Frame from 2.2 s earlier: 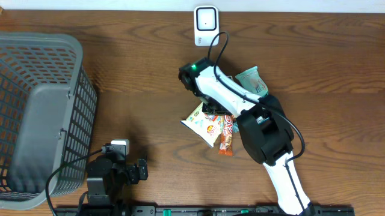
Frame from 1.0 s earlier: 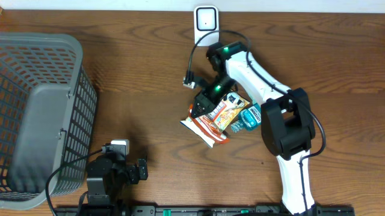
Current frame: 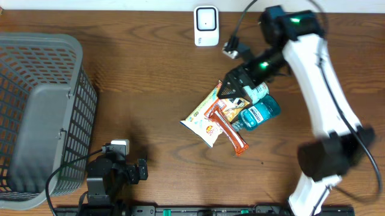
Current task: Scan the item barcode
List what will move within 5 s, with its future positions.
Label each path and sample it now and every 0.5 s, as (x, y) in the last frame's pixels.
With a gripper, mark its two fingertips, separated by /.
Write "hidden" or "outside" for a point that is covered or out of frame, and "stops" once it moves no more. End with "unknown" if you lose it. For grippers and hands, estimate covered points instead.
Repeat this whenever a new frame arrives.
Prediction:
robot's right gripper: (219, 96)/(235, 86) (229, 103)/(265, 92) (228, 123)/(261, 119) (221, 127)/(247, 126) (221, 134)/(244, 129) (231, 132)/(241, 129) (240, 121)/(240, 121) (210, 112)/(210, 112) (207, 122)/(213, 110) (191, 119)/(211, 95) (207, 124)/(225, 101)

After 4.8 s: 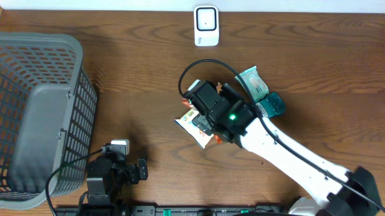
orange candy bar: (204, 119) (228, 119) (228, 119) (228, 119) (228, 119) (229, 121) (224, 102) (216, 107) (214, 140) (227, 136) (233, 124)
robot's right gripper: (204, 117)/(225, 93) (204, 123)/(224, 103) (209, 128)/(231, 109) (221, 125)/(238, 114) (222, 129)/(234, 121) (227, 127)/(229, 126) (229, 121)/(230, 121) (217, 98)/(217, 97) (213, 132)/(213, 132) (218, 124)/(218, 124) (222, 107)/(222, 107)

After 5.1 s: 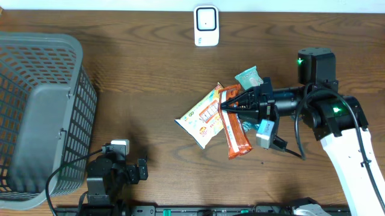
orange candy bar: (234, 122) (231, 102) (221, 77) (214, 50) (209, 27) (204, 30) (244, 47) (295, 66) (340, 90) (372, 115) (367, 108)
robot's right gripper: (222, 109)/(222, 109) (219, 97)/(219, 97) (213, 88)/(213, 88) (206, 56)/(206, 56) (202, 33)/(202, 33) (197, 34)/(197, 34) (201, 51)/(201, 51) (284, 41)/(284, 41) (355, 89)/(355, 89) outside outside

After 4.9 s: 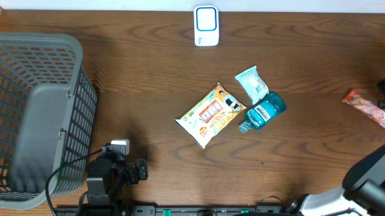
pale teal wipes packet: (253, 83) (253, 83) (253, 83) hidden (253, 83) (257, 82) (254, 84) (234, 87) (213, 90) (207, 99) (211, 125)
robot's right gripper: outside outside (279, 64)/(299, 78) (230, 72)/(254, 63) (243, 84)/(259, 77) (252, 88)/(259, 85) (255, 87)/(255, 87) (229, 86)/(229, 86) (212, 92)/(212, 92) (212, 100)/(212, 100) (215, 125)/(215, 125)

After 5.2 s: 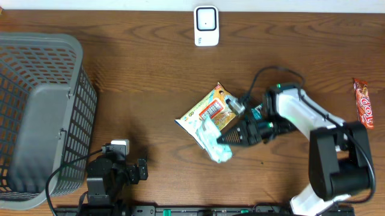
pale teal wipes packet: (214, 139) (216, 153) (212, 134) (222, 135) (235, 142) (235, 142) (235, 142) hidden (238, 134) (231, 130) (217, 141)
robot's right gripper: (218, 143)/(218, 143) (223, 161)/(223, 161) (219, 141)/(219, 141) (216, 98)/(216, 98) (215, 109)/(224, 105) (227, 135)/(250, 121) (232, 145)/(253, 133) (234, 153)/(247, 142) (244, 141)/(247, 137) (229, 144)/(229, 144) (221, 132)/(221, 132)

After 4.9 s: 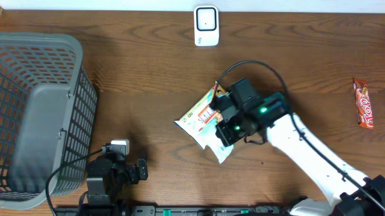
pale teal wipes packet: (217, 141) (218, 142) (219, 143) (218, 144) (212, 153) (195, 159) (187, 152) (190, 142) (194, 141) (200, 127) (214, 101)
robot's right gripper: (217, 135)/(217, 135) (206, 151)/(228, 134) (219, 157)/(235, 144) (222, 158)/(227, 153) (214, 159)/(216, 157) (195, 171)/(195, 169) (187, 164)/(185, 162) (192, 153)/(190, 152) (195, 156)/(194, 154) (200, 132)/(201, 131) (213, 103)/(216, 103)

